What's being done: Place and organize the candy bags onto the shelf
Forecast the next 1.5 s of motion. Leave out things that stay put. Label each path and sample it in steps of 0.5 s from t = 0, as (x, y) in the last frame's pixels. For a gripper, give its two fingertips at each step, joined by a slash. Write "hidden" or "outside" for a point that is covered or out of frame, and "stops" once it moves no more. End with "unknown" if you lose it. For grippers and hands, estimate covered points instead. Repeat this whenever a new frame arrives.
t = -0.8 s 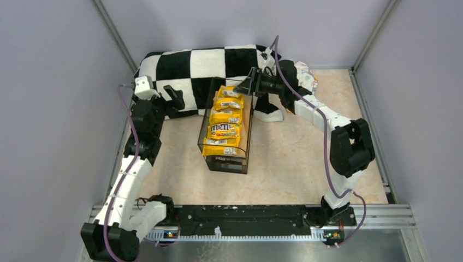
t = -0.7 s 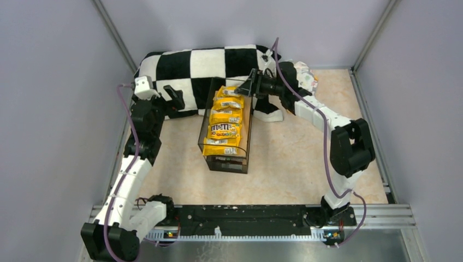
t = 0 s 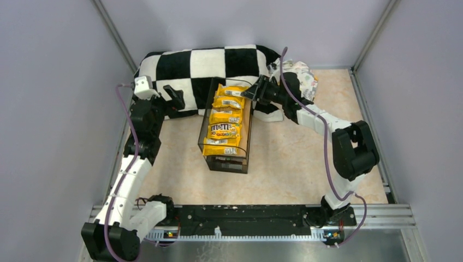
robot's left gripper: (161, 96)/(181, 91) (162, 96)/(182, 91) (175, 89)/(194, 95) (150, 99)/(172, 111)
robot's right gripper: (241, 94)/(248, 96) (244, 94)/(255, 95) (282, 99)/(301, 91) (337, 120)/(359, 112)

